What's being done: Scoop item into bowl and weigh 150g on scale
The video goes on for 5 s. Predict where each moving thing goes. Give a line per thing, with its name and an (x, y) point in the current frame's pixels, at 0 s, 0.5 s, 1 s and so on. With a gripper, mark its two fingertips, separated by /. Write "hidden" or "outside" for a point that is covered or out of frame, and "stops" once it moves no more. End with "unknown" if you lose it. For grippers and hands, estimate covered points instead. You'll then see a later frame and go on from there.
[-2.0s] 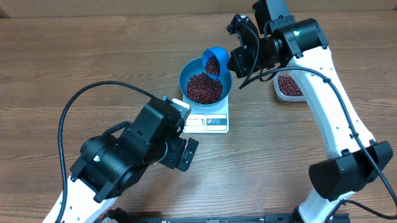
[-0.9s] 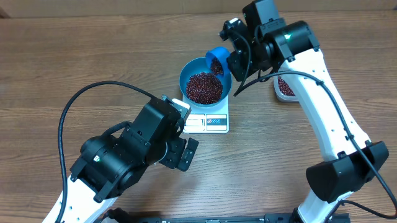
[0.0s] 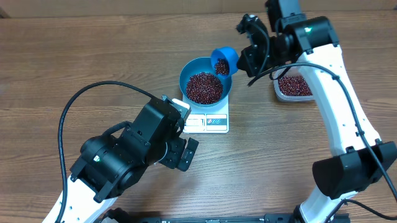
blue measuring scoop: (228, 61) (230, 59) (264, 45) (327, 64) (316, 74) (314, 78) (292, 63) (241, 54) (214, 69) (213, 71) (208, 72)
robot's right gripper: (241, 65)/(241, 65) (248, 61)/(248, 61) (288, 51)/(288, 51) (339, 69)/(339, 69) (316, 73)/(316, 73) (319, 79)/(319, 79) (300, 64)/(301, 64) (243, 62)/(243, 62) (225, 73)/(225, 73) (225, 75)/(225, 75) (220, 77)/(220, 77)

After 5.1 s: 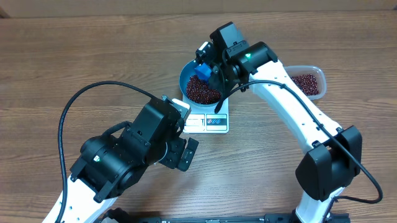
blue measuring scoop: (207, 72) (210, 74) (212, 76) (215, 66) (212, 71) (212, 73) stops
robot's right gripper: (219, 79)/(219, 79) (222, 82)/(222, 82) (225, 78)/(225, 78) (225, 71)/(225, 71) (223, 76)/(223, 76) stops

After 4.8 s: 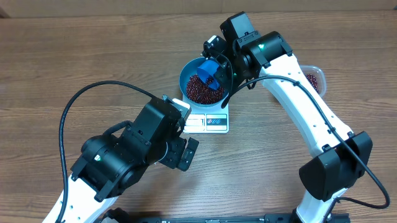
blue measuring scoop: (211, 74) (212, 78) (211, 75) (211, 76) (213, 79) (212, 76) (212, 76) (224, 72) (277, 57) (321, 58) (311, 63)
robot's right gripper: (224, 78)/(224, 78) (225, 81)/(226, 81) (224, 79)/(224, 79) (224, 79)/(224, 79) (225, 80)/(225, 79) (225, 80)/(225, 79) (225, 80)/(225, 80) (237, 70)/(237, 70) (299, 46)/(299, 46) (329, 64)/(329, 64) (327, 70)/(327, 70)

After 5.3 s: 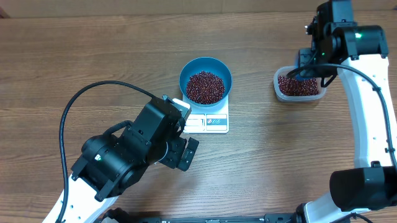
blue measuring scoop: (305, 66) (269, 96) (272, 121) (268, 127) (270, 131) (274, 133) stops
robot's right gripper: (309, 70)/(309, 70) (286, 101)/(287, 101) (288, 127)/(288, 127) (285, 132)/(285, 132) (284, 135)/(290, 141) (289, 130)/(308, 145) (319, 83)/(346, 97) (279, 84)/(309, 82) (280, 84)/(311, 82) (277, 93)/(310, 78) (264, 133)/(295, 113)

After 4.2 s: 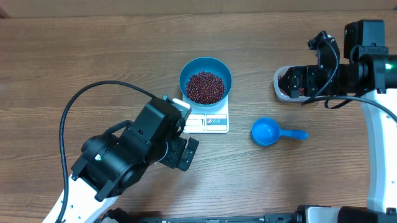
robot's left gripper: (159, 130)/(193, 146) (159, 130)/(193, 146) (159, 130)/(193, 146) (159, 130)/(193, 146) (159, 130)/(193, 146) (159, 130)/(193, 146) (159, 130)/(193, 146) (159, 130)/(193, 146) (155, 109)/(191, 121) (129, 121)/(161, 126) (106, 126)/(136, 124)
robot's right gripper: (281, 85)/(313, 82) (271, 107)/(304, 89) (263, 141)/(294, 120) (267, 134)/(302, 117) (272, 129)/(306, 119) stops

